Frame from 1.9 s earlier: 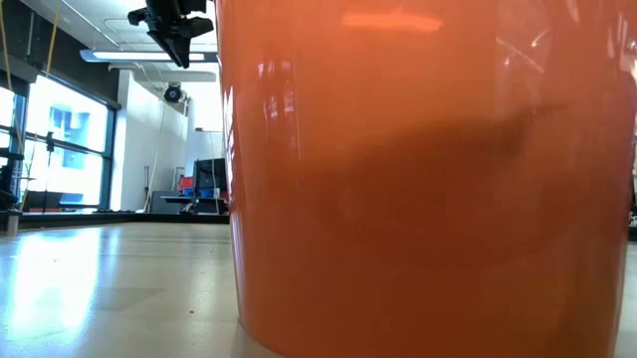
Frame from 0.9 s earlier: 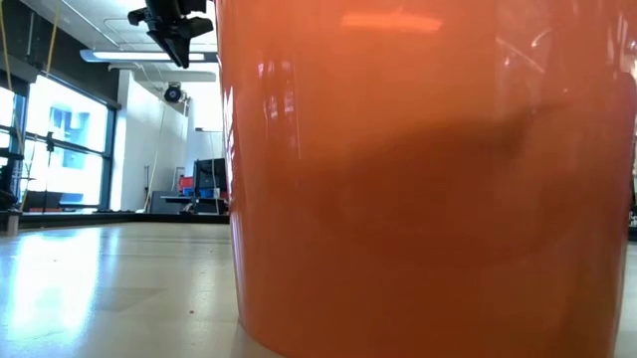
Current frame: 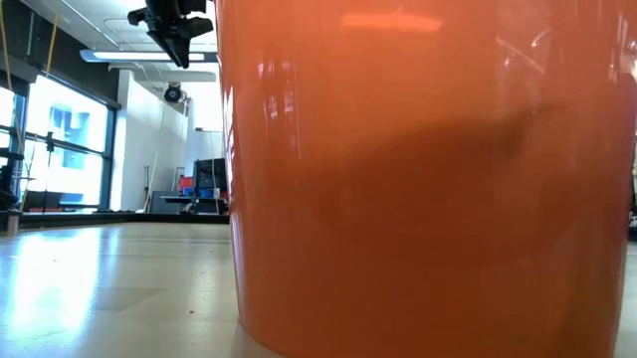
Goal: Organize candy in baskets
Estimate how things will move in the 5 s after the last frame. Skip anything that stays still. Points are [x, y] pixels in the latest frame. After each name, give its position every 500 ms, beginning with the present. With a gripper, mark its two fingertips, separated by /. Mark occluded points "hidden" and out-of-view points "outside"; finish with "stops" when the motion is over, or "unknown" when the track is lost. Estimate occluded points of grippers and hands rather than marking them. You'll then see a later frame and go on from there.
black robot gripper: [179, 67]/[186, 68] [180, 67]/[187, 69] [181, 68]/[188, 69] [181, 68]/[188, 69] [182, 68]/[188, 69] [185, 69]/[191, 70] [193, 70]/[199, 69] [190, 72]/[196, 71] [185, 74]/[191, 73] [201, 71]/[206, 70] [212, 80]/[217, 79]

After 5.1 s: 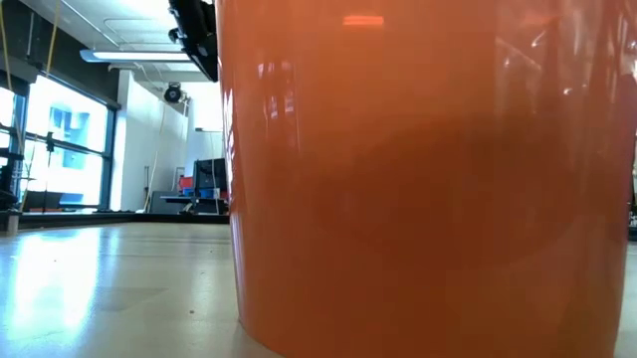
black robot gripper: [214, 82]/[219, 81] [219, 76]/[224, 75] [224, 68]/[229, 67] [226, 66]/[231, 65] [226, 66]/[231, 65] [225, 69]/[229, 68] [222, 73]/[227, 72] [214, 76]/[218, 76] [205, 81]/[210, 82] [199, 85]/[204, 87] [199, 85]/[204, 87]

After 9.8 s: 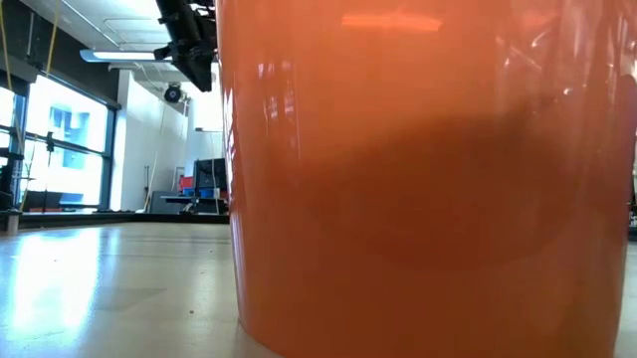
black robot gripper: [203, 92]/[210, 92] [161, 73]/[166, 72] [146, 48]/[152, 45] [131, 24]/[139, 18] [130, 12]/[136, 4] [147, 19]/[150, 8] [163, 30]/[163, 19] [171, 41]/[170, 29] [170, 35]/[169, 23] [169, 27]/[166, 15] [168, 22]/[164, 10]

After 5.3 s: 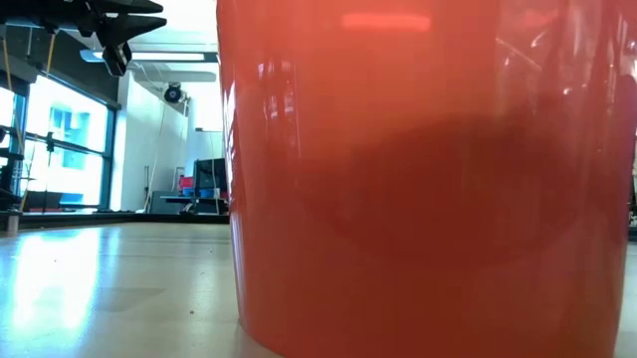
black robot gripper: [167, 21]/[163, 9] [168, 25]/[166, 13] [169, 26]/[167, 14] [169, 27]/[167, 15] [169, 26]/[167, 14] [175, 41]/[173, 30] [183, 63]/[181, 52] [183, 102]/[181, 93] [183, 112]/[181, 103] [177, 93]/[175, 83] [174, 83]/[172, 73]

